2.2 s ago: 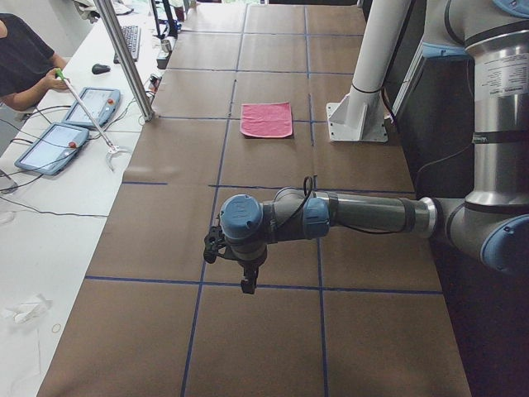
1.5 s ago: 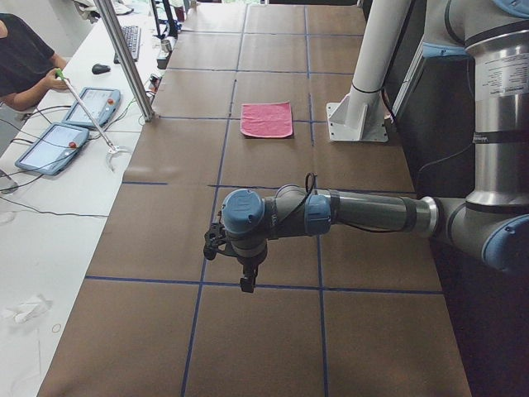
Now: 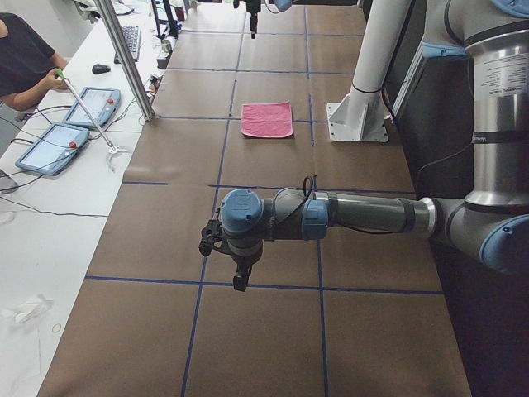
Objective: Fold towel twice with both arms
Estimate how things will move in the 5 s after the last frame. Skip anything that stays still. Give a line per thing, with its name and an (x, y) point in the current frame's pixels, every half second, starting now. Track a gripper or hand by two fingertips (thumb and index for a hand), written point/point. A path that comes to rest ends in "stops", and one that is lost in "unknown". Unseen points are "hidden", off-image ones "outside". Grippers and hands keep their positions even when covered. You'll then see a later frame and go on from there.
robot's left gripper: (244, 284)/(253, 254) (243, 271)/(251, 242) (242, 259)/(249, 232) (242, 256)/(248, 229) (243, 253)/(249, 226) (243, 253)/(249, 226) (243, 253)/(249, 226) (243, 252)/(249, 225) (238, 233)/(240, 207) (244, 187)/(241, 165) (267, 151)/(259, 135)
robot's right gripper: (254, 40)/(255, 35) (266, 70)/(271, 64) (281, 97)/(287, 89) (285, 106)/(290, 98) (284, 106)/(287, 103) (285, 104)/(286, 102) (286, 105)/(289, 101) (288, 105)/(290, 103) (288, 101)/(288, 101) stops

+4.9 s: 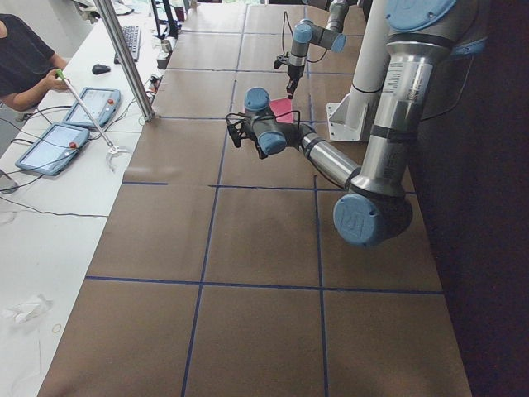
pink and grey towel: (268, 118) (268, 118) (268, 118) (268, 118) (268, 118) (268, 118) (267, 117) (266, 116) (262, 116) (257, 116) (255, 117)
robot's left gripper: (261, 159)/(253, 141) (285, 139)/(276, 125) (294, 138)/(286, 125) (293, 139)/(285, 127) (293, 137)/(288, 129) (293, 135)/(290, 131) (292, 130)/(292, 129) (287, 124)/(287, 124) (266, 124)/(266, 124) (255, 126)/(255, 126) (251, 128)/(249, 124)
robot's right gripper: (290, 99)/(290, 99) (291, 99)/(291, 99) (290, 99)/(290, 99) (289, 99)/(289, 99) (289, 98)/(289, 98) (289, 98)/(289, 98) (289, 98)/(289, 98) (285, 93)/(285, 93) (261, 94)/(261, 94) (248, 96)/(248, 96) (245, 100)/(245, 99)

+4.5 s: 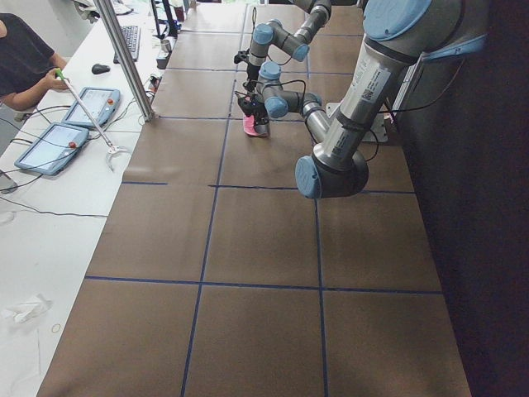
robot's left gripper: (255, 126)/(255, 126) (251, 129)/(248, 124) (254, 130)/(247, 117) (264, 132)/(254, 121) (267, 135)/(256, 125) (269, 138)/(259, 129) (267, 136)/(264, 133) (266, 135)/(266, 135) (262, 131)/(262, 131) (264, 110)/(264, 110) (264, 104)/(264, 104)
robot's right gripper: (248, 97)/(248, 96) (244, 100)/(246, 99) (241, 97)/(250, 90) (241, 90)/(250, 83) (241, 88)/(251, 82) (241, 88)/(251, 81) (241, 88)/(251, 82) (241, 87)/(250, 80) (237, 73)/(246, 67) (236, 63)/(245, 58) (238, 61)/(248, 56)

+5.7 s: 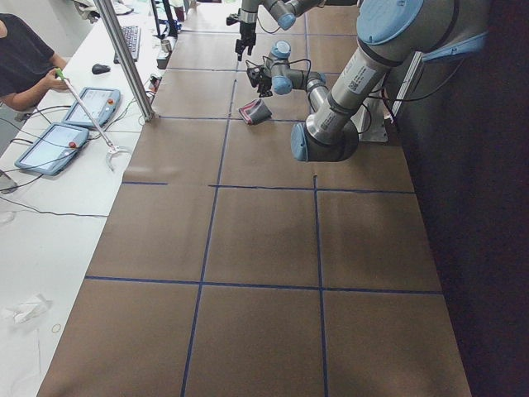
hand on the left: outside outside outside outside outside (2, 24)/(0, 29) (1, 24)/(0, 30) (1, 25)/(0, 30) (7, 26)/(4, 31) (13, 26)/(8, 29) (11, 20)/(5, 23)
robot's left gripper: (260, 97)/(259, 94) (256, 96)/(253, 84) (250, 114)/(249, 96) (238, 140)/(241, 121) (214, 183)/(223, 163) (203, 233)/(217, 212) (232, 275)/(244, 247) (256, 291)/(263, 261) (259, 284)/(264, 254) (254, 280)/(260, 250) (249, 278)/(256, 248)
robot's right gripper: (240, 61)/(249, 55) (240, 56)/(249, 51) (240, 40)/(246, 34) (247, 26)/(250, 20) (252, 16)/(253, 9) (256, 7)/(256, 0) (262, 4)/outside stops

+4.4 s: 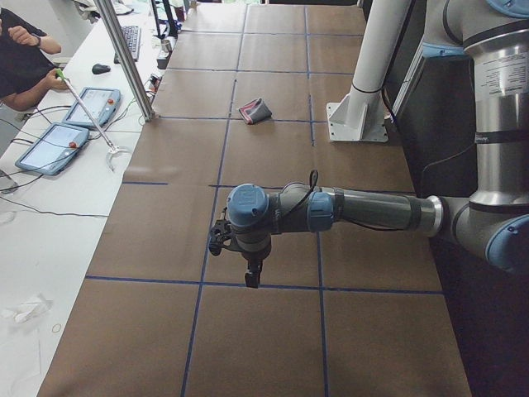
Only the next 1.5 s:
hand on the left: (14, 27)/(8, 31) (12, 22)/(6, 25) (9, 16)/(4, 19) (7, 10)/(2, 13)

